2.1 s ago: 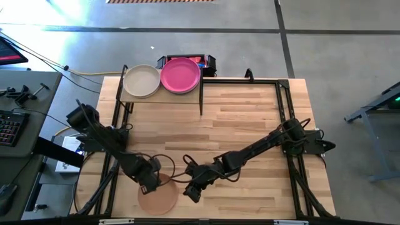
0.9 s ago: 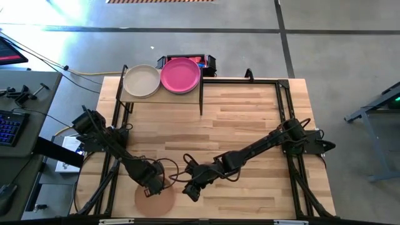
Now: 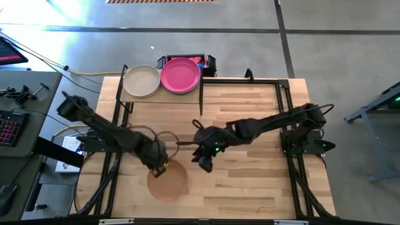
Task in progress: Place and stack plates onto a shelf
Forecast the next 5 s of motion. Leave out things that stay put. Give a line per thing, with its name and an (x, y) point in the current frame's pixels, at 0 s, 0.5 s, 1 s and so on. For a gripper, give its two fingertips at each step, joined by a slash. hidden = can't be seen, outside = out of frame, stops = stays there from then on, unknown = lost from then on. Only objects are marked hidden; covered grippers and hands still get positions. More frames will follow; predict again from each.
peach plate: (168, 180) (173, 137) (169, 106) (161, 85) (149, 77) (141, 72) (140, 74) (141, 75) (141, 77) stops
robot's left gripper: (156, 165)/(156, 165) (157, 132)/(157, 132) (152, 104)/(152, 104) (144, 85)/(144, 85) (129, 79)/(129, 79) (122, 79)/(122, 79) (121, 81)/(121, 81) (124, 84)/(125, 83) (125, 88)/(128, 87) (130, 91)/(134, 90) (131, 94)/(134, 93)
robot's right gripper: (191, 162)/(192, 157) (205, 153)/(205, 147) (208, 145)/(208, 140) (195, 120)/(197, 115) (194, 105)/(196, 101) (196, 100)/(198, 95) (199, 98)/(200, 93) (203, 96)/(204, 92) stops

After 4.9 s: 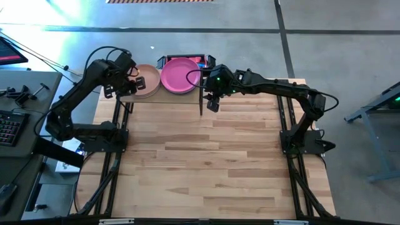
robot's left gripper: (131, 94)/(134, 93) (133, 95)/(137, 94) (128, 94)/(131, 94) (116, 88)/(119, 90) (123, 99)/(125, 101) (137, 100)/(138, 102) (146, 102)/(147, 105) (151, 104)/(152, 107) (151, 103)/(152, 106) (153, 107)/(153, 110) (156, 125)/(155, 128)
robot's right gripper: (203, 97)/(205, 92) (203, 97)/(205, 92) (201, 99)/(203, 95) (210, 102)/(211, 98) (232, 109)/(233, 105) (244, 123)/(244, 119) (246, 125)/(246, 121) (246, 122)/(247, 118) (246, 121)/(247, 117) (247, 121)/(248, 117) (251, 117)/(252, 114)

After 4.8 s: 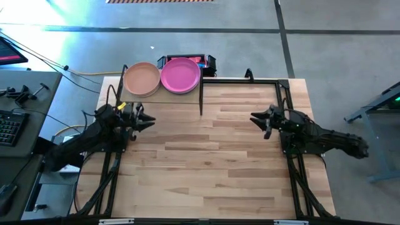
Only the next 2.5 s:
robot's left gripper: (156, 120)/(155, 123) (155, 132)/(154, 136) stops

